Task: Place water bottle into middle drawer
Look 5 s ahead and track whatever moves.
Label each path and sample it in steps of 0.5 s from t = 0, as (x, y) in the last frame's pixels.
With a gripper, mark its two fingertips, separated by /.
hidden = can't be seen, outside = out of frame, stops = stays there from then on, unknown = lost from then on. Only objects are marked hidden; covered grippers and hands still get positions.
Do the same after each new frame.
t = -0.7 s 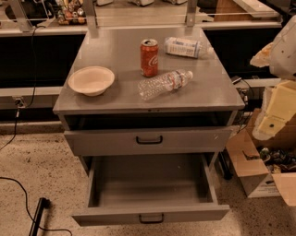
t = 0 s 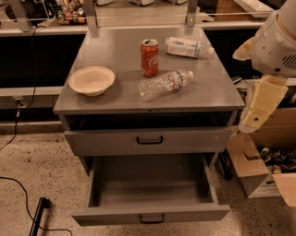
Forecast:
clear water bottle with red and blue label: (165, 85) (165, 85) (165, 85) (165, 85) (165, 85) (165, 85) (171, 82) (179, 79) (187, 75) (189, 90) (188, 100)
robot gripper: (244, 130)/(234, 56) (206, 103)/(186, 36) (182, 97)/(158, 39) (167, 101)/(139, 54) (162, 108)/(136, 67) (163, 105)/(142, 71) (168, 99)/(153, 70) (175, 92)/(166, 67) (181, 85)/(178, 65) (179, 98)/(178, 80) (176, 108)/(176, 89)

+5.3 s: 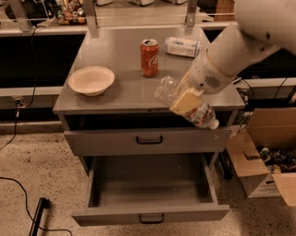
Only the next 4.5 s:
clear water bottle with red and blue label: (186, 103) (182, 122) (179, 140) (177, 156) (179, 168) (181, 172) (183, 177) (183, 182) (177, 184) (178, 185)
robot gripper: (174, 112)/(175, 94) (171, 129)/(173, 111) (168, 147)/(170, 129) (167, 163)/(170, 145) (170, 175)/(173, 157) (171, 178)/(174, 162) (173, 183)/(176, 168) (173, 189)/(176, 174) (168, 191)/(170, 176) (169, 192)/(171, 177)

